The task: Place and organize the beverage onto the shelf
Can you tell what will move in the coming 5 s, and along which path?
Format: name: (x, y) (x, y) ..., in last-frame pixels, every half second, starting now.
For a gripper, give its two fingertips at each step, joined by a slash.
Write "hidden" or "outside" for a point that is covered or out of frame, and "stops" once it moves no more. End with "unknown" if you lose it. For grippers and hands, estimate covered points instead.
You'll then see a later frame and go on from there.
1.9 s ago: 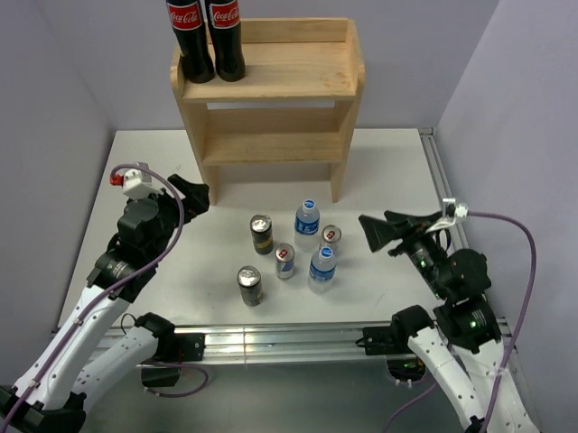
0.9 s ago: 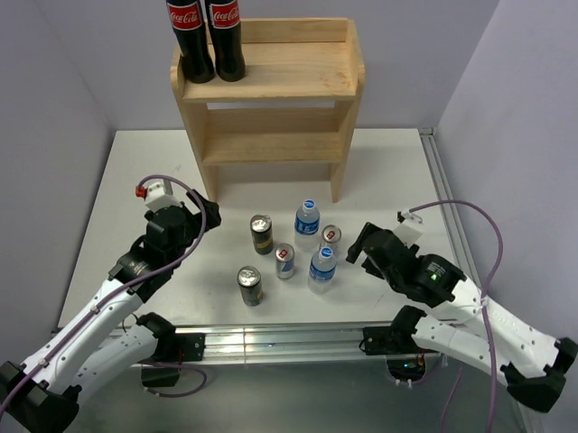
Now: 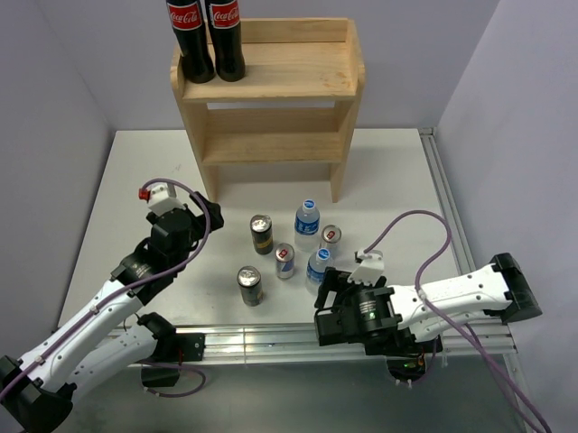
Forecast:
blue-label water bottle: (319, 271) (321, 270) (319, 268) (319, 267) (322, 268) (300, 231) (310, 81) (326, 48) (338, 46) (346, 44) (346, 42)
left gripper: (219, 207)/(194, 193) (218, 209)/(193, 197) (217, 211)/(193, 201) (218, 213)/(194, 203) (219, 212)/(195, 202) (218, 211)/(193, 202) (218, 210)/(191, 203) (217, 209)/(189, 203) (221, 211)/(196, 202) (225, 212)/(203, 202) (227, 211)/(206, 200)
right gripper: (317, 290)/(331, 269) (311, 273)/(343, 264) (301, 265)/(347, 262) (301, 261)/(351, 263) (307, 267)/(343, 268) (284, 234)/(326, 236) (293, 94)/(334, 90) (305, 41)/(353, 35) (321, 35)/(364, 35) (332, 29)/(372, 34) (333, 23)/(378, 32)

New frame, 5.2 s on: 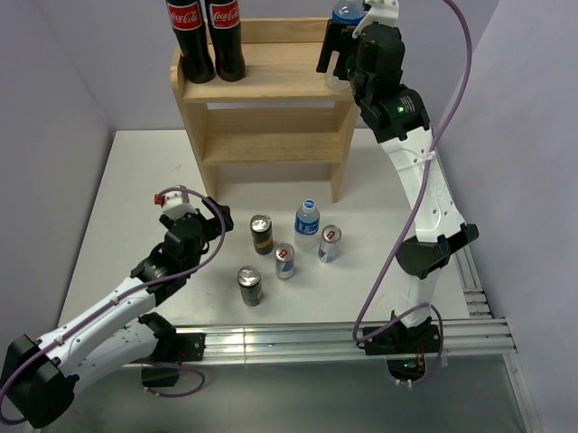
blue-label water bottle: (307, 225) (307, 225) (307, 225) (307, 225) (307, 224) (304, 222) (302, 221) (300, 221) (299, 221) (299, 221) (298, 180)
right gripper: (330, 22)/(381, 31) (322, 45)/(375, 53) (311, 85)/(365, 91) (295, 186)/(340, 180) (290, 201)/(338, 195) (286, 201)/(335, 195) (281, 205)/(328, 198) (278, 207)/(323, 201) (281, 209)/(321, 205) (284, 210)/(320, 207) (284, 168)/(321, 165)

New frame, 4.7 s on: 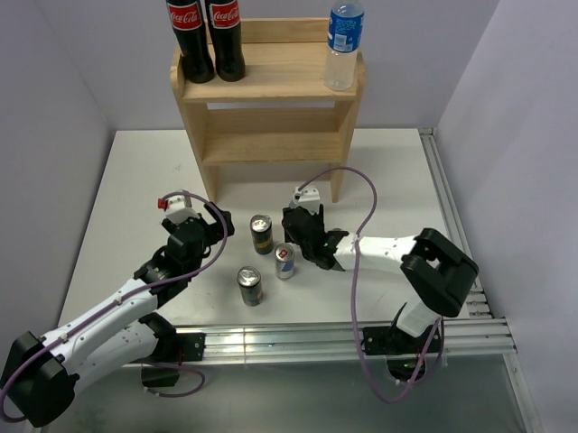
blue-label water bottle: (301, 222) (296, 143) (311, 79) (310, 71) (309, 62) (309, 57) (306, 51) (304, 48) (303, 45) (303, 43) (297, 39)
right gripper: (285, 210)/(321, 207) (282, 129)/(322, 129) (298, 67)/(338, 69) (295, 58)/(336, 58) (293, 49)/(333, 48) (294, 42)/(334, 42) (288, 38)/(338, 39) (285, 40)/(338, 42) (286, 40)/(339, 44) (287, 36)/(339, 42) (274, 44)/(335, 50)

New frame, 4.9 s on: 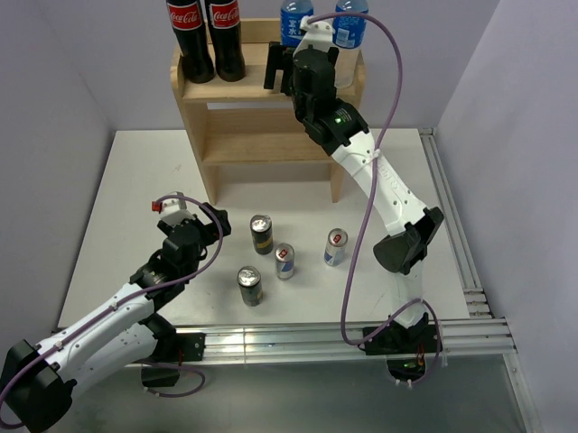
silver and blue Red Bull can: (335, 247) (335, 247) (335, 247) (335, 247) (335, 247) hidden hidden hidden hidden (319, 176) hidden
right gripper: (274, 44)/(335, 50) (274, 45)/(335, 50) (276, 54)/(339, 59) (289, 126)/(350, 126) (315, 202)/(371, 207) (315, 223)/(366, 231) (318, 231)/(366, 242) (317, 233)/(361, 244) (319, 229)/(352, 237) (306, 186)/(345, 194) (305, 147)/(345, 153)

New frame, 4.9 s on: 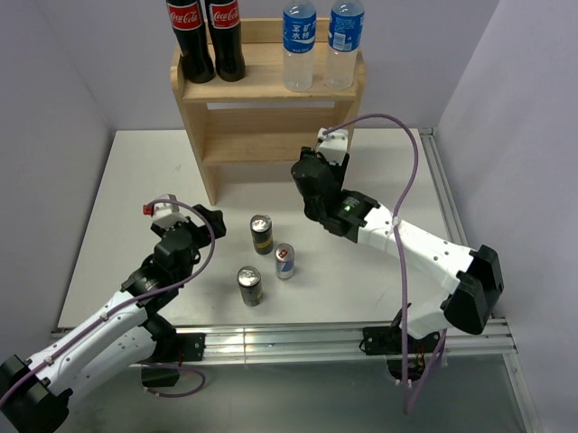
right gripper: (305, 149)/(346, 155) (302, 130)/(340, 135) (302, 122)/(340, 127) (305, 117)/(342, 123) (308, 113)/(344, 121) (308, 111)/(348, 121) (305, 111)/(352, 124) (305, 117)/(358, 129) (301, 161)/(356, 161) (290, 237)/(335, 223) (278, 282)/(314, 262)

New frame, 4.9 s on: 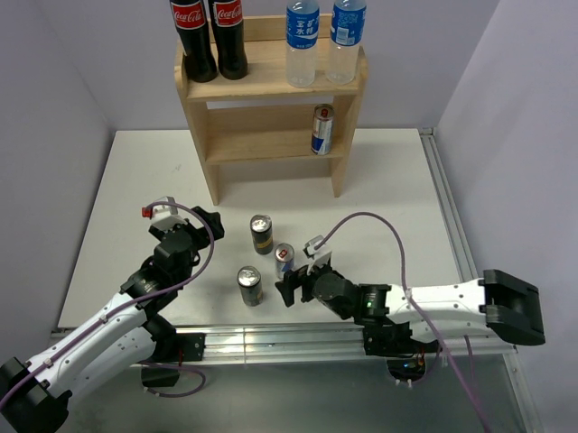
silver and blue Red Bull can: (284, 261) (284, 261) (284, 248) (282, 215) (289, 151) (290, 133) hidden hidden hidden (294, 129) (294, 129)
right gripper: (278, 284)/(314, 263) (275, 269)/(313, 254) (272, 247)/(309, 238) (267, 214)/(302, 212) (273, 139)/(310, 140) (273, 122)/(313, 122) (274, 120)/(315, 120) (275, 118)/(317, 119) (273, 118)/(318, 119) (273, 119)/(321, 121) (278, 135)/(328, 137)

